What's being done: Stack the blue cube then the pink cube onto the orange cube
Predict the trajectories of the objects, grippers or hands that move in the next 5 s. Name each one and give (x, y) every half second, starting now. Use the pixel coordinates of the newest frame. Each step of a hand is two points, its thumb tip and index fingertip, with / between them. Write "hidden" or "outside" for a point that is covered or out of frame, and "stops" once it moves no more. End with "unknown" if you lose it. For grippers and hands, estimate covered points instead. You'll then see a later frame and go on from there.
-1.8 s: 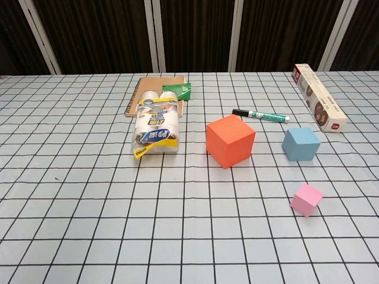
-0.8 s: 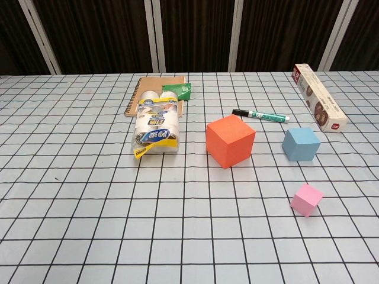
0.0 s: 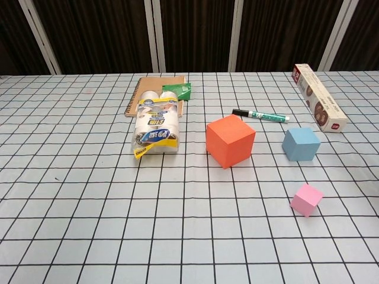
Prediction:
blue cube: (301, 144) (301, 144) (301, 144) (301, 144) (301, 144) (301, 144) (302, 143) (303, 135) (297, 109) (262, 101) (238, 105)
robot hand: outside (364, 139)/(326, 82) (329, 146)/(299, 103) (309, 143)/(289, 112) (309, 150)/(291, 121) (305, 147)/(295, 127) (307, 145)/(298, 126) (309, 137)/(300, 118) (305, 110)/(292, 91) (270, 103)/(254, 83) (244, 107)/(230, 88)

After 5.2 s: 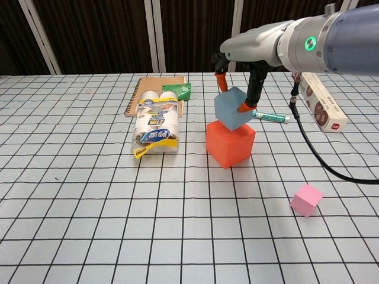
blue cube: (234, 108) (232, 117) (231, 116) (229, 117) stops
robot hand: (239, 110)/(225, 92) (237, 118)/(223, 100) (236, 118)/(222, 99) (234, 119)/(220, 101) (231, 118)/(218, 100) (231, 118)/(218, 100) (231, 119)/(217, 101) (232, 118)/(216, 100) (237, 119)/(216, 94) (260, 117)/(223, 75) (309, 125)/(265, 81)

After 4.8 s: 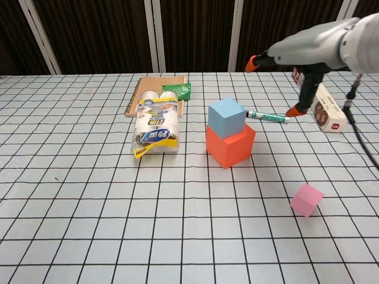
robot hand: (287, 115)/(248, 71) (342, 140)/(292, 96) (363, 184)/(312, 144) (349, 210)/(305, 176) (337, 215)/(301, 187) (328, 218)/(293, 190) (322, 218)/(288, 192) (319, 216)/(287, 192) (319, 213)/(289, 191) (317, 211)/(291, 192) (316, 210)/(295, 194)

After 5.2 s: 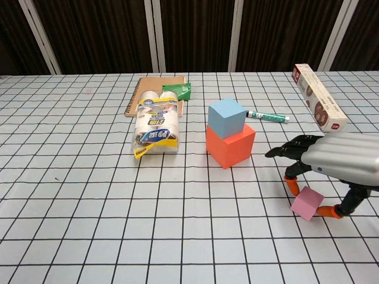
pink cube: (307, 204) (320, 162) (323, 102) (249, 104) (220, 83) (229, 93) (226, 94) (223, 91) (221, 93) (223, 94) (226, 95)
robot hand: (316, 210)/(297, 195) (329, 168)/(309, 152) (331, 105)/(310, 93) (253, 104)/(236, 94) (220, 82)/(208, 73) (230, 92)/(218, 83) (226, 93)/(214, 83) (224, 91)/(212, 80) (222, 92)/(211, 81) (224, 93)/(213, 83) (227, 94)/(216, 84)

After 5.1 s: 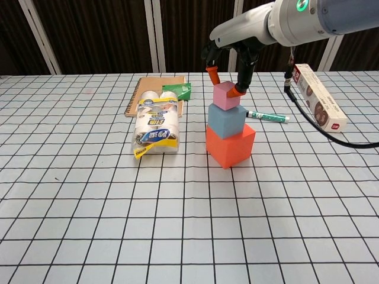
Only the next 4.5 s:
robot hand: (227, 95)/(217, 85) (227, 96)/(217, 86) (229, 96)/(218, 86) (231, 98)/(218, 87) (232, 100)/(216, 88) (234, 100)/(210, 82) (252, 105)/(215, 73) (309, 102)/(265, 61) outside outside

